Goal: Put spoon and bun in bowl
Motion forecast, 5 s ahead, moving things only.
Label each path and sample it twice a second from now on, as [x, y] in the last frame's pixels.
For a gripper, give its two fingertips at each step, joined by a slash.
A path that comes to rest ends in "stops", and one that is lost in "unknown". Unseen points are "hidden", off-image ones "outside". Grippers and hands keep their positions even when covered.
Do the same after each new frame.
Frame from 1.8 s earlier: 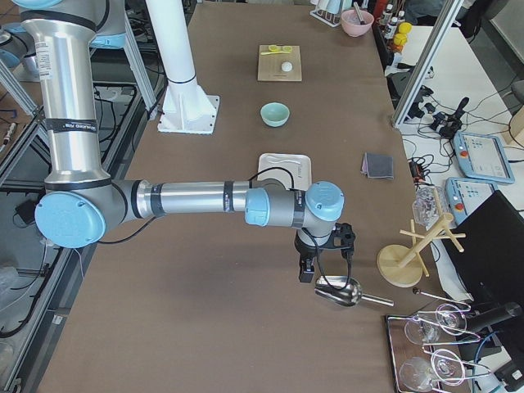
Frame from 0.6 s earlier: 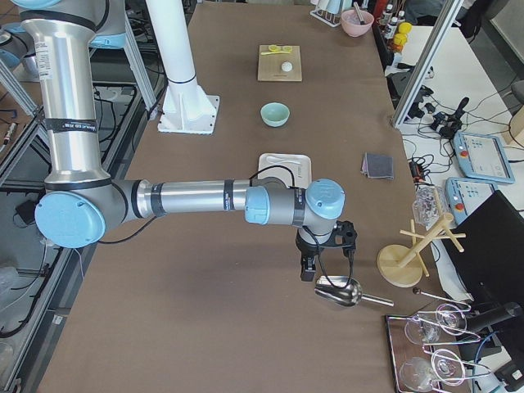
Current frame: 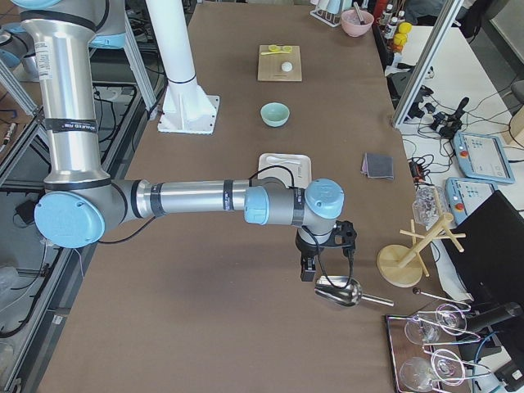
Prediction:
robot's left gripper: outside outside outside outside outside outside/[312, 4] [316, 2]/[311, 8] stops
robot's right gripper: [304, 247]/[304, 276] [303, 248]/[304, 276] [304, 247]/[304, 276] [309, 232]/[312, 260] [315, 199]/[321, 224] [318, 161]/[322, 182] [307, 149]/[312, 167] [298, 147]/[300, 165] [294, 150]/[294, 165] [291, 156]/[291, 166] [288, 157]/[288, 168]

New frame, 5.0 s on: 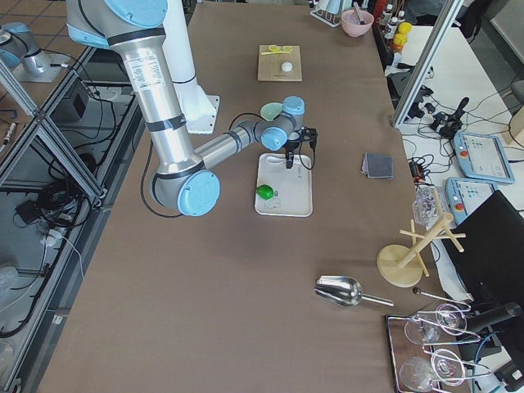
white spoon: [282, 161] [285, 157] [289, 152] [291, 132] [289, 117] [287, 102] [288, 98] [290, 98] [292, 99] [293, 101] [289, 106]
robot's left gripper: [315, 3]/[310, 9] [315, 3]/[310, 9] [316, 2]/[311, 8] [313, 17]/[308, 22] [303, 42]/[295, 48] [294, 58]/[286, 65] [293, 59]/[285, 67] [289, 62]/[283, 68] [284, 66]/[282, 69] [290, 55]/[288, 57] [297, 49]/[296, 50]
robot's right gripper: [288, 157]/[288, 168] [288, 162]/[288, 165] [295, 153]/[295, 156] [301, 128]/[300, 130] [296, 111]/[296, 113] [292, 100]/[292, 103] [293, 98]/[293, 101] [296, 100]/[296, 102] [297, 98]/[297, 101] [300, 101]/[300, 103] [296, 107]/[297, 109]

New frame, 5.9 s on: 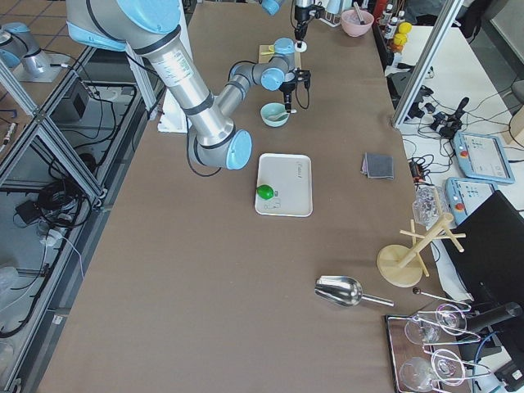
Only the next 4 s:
white bun: [300, 47] hidden hidden hidden hidden hidden hidden hidden [269, 113]
robot's left gripper: [298, 48]/[297, 49] [296, 57]/[295, 57] [277, 86]/[276, 87] [273, 106]/[273, 107] [277, 107]/[274, 111] [283, 95]/[278, 100] [293, 78]/[288, 84] [309, 35]/[304, 43] outside/[308, 2]
robot's right gripper: [288, 104]/[288, 112] [293, 95]/[293, 109] [310, 116]/[311, 131] [315, 127]/[317, 144] [318, 129]/[320, 146] [319, 130]/[321, 147] [324, 137]/[327, 155] [329, 174]/[335, 195] [318, 218]/[324, 242]

